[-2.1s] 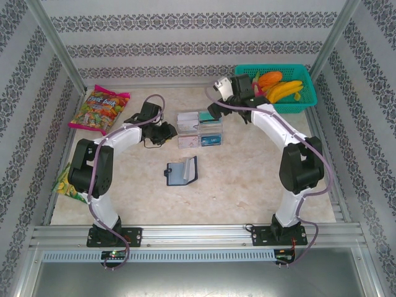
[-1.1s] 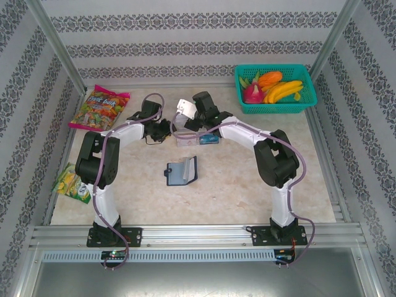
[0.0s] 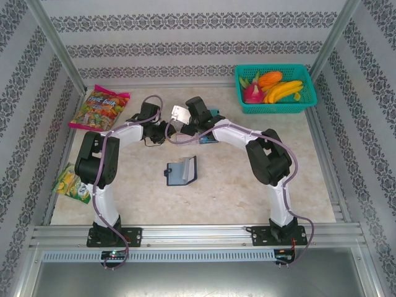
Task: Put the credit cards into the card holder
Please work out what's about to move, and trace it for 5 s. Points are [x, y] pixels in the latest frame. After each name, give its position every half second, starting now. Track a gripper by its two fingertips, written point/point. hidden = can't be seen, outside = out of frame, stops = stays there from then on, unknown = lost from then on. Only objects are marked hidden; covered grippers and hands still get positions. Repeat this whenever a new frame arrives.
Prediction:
white patterned credit card: [186, 123] [186, 122] [186, 122] [186, 122] [186, 121] [186, 120] hidden [204, 100] [201, 105] [201, 104] [205, 102]
robot's left gripper: [170, 137]/[174, 133] [170, 137]/[175, 133] [170, 137]/[175, 134] [171, 137]/[175, 133] [171, 137]/[176, 133] [171, 137]/[176, 133] [171, 137]/[176, 133] [175, 131]/[180, 126] [186, 111]/[188, 105] [192, 104]/[194, 100] [196, 105]/[198, 101]
robot's right gripper: [185, 125]/[192, 108] [185, 123]/[192, 105] [185, 121]/[191, 106] [186, 121]/[191, 109] [187, 117]/[190, 110] [187, 115]/[188, 112] [188, 119]/[188, 119] [198, 108]/[199, 108] [207, 107]/[207, 107] [206, 101]/[206, 101] [211, 102]/[211, 102]

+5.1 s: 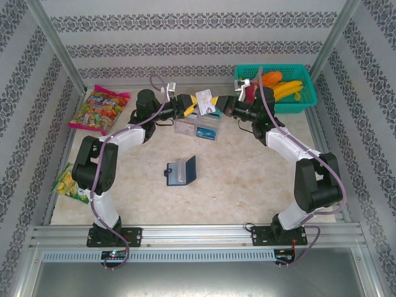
white patterned credit card: [205, 102] [206, 103] [203, 105] [203, 106] [203, 106] [204, 106] [193, 131] hidden hidden hidden hidden
robot's left gripper: [196, 106]/[198, 101] [199, 106]/[201, 102] [202, 104]/[203, 103] [202, 105]/[203, 103] [203, 105]/[203, 104] [204, 104]/[204, 104] [183, 112]/[187, 107] [155, 144]/[162, 139] [156, 143]/[163, 138] [159, 142]/[166, 137] [160, 142]/[166, 137]
robot's right gripper: [212, 101]/[212, 101] [215, 102]/[215, 102] [207, 105]/[207, 105] [209, 105]/[209, 105] [208, 104]/[210, 107] [205, 107]/[206, 108] [206, 120]/[206, 120] [171, 172]/[171, 172] [177, 164]/[177, 164] [175, 168]/[175, 168] [178, 168]/[178, 168]

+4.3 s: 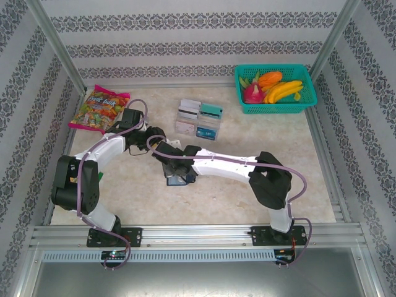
white patterned credit card: hidden hidden hidden [196, 174] [194, 172] [193, 171] [193, 170] [192, 169] [191, 169] stops
robot's left gripper: [158, 143]/[165, 138] [159, 142]/[166, 137] [161, 141]/[166, 137] [169, 153]/[173, 151] [173, 169]/[178, 168] [172, 178]/[175, 177] [171, 177]/[174, 176] stops
robot's right gripper: [174, 166]/[174, 166] [175, 167]/[175, 167] [182, 168]/[182, 168] [195, 169]/[195, 169] [188, 169]/[188, 169] [192, 170]/[192, 170] [189, 170]/[189, 170] [191, 169]/[191, 169] [191, 170]/[191, 170] [189, 169]/[189, 169] [188, 168]/[188, 168]

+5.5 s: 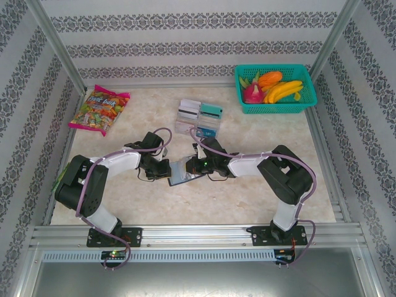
white patterned credit card: [187, 168] [185, 170] [189, 172] [187, 172] [181, 174] [177, 174] stops
robot's left gripper: [168, 177]/[170, 176] [167, 177]/[169, 177] [167, 177]/[169, 177] [168, 177]/[169, 177] [168, 177]/[169, 177] [168, 177]/[168, 177] [165, 170]/[165, 169] [159, 170]/[165, 168] [156, 175]/[164, 172] [155, 177]/[162, 174] [154, 177]/[161, 174]
robot's right gripper: [186, 169]/[186, 169] [182, 170]/[183, 170] [187, 174]/[192, 174] [188, 173]/[191, 172] [184, 173]/[186, 173] [180, 176]/[183, 175] [180, 172]/[186, 170] [181, 169]/[189, 165] [175, 176]/[183, 172] [170, 179]/[182, 171] [170, 180]/[184, 171]

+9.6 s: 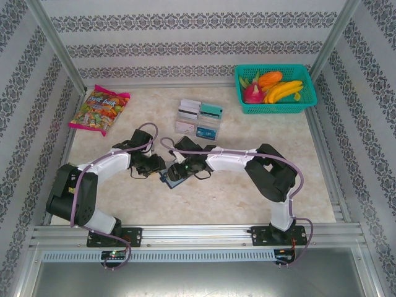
robot's right gripper: [172, 177]/[180, 173] [171, 177]/[179, 173] [170, 176]/[178, 174] [169, 174]/[176, 174] [169, 171]/[175, 173] [168, 169]/[176, 171] [165, 169]/[176, 171] [170, 172]/[184, 171] [170, 173]/[186, 168] [173, 180]/[188, 165] [171, 181]/[184, 163]

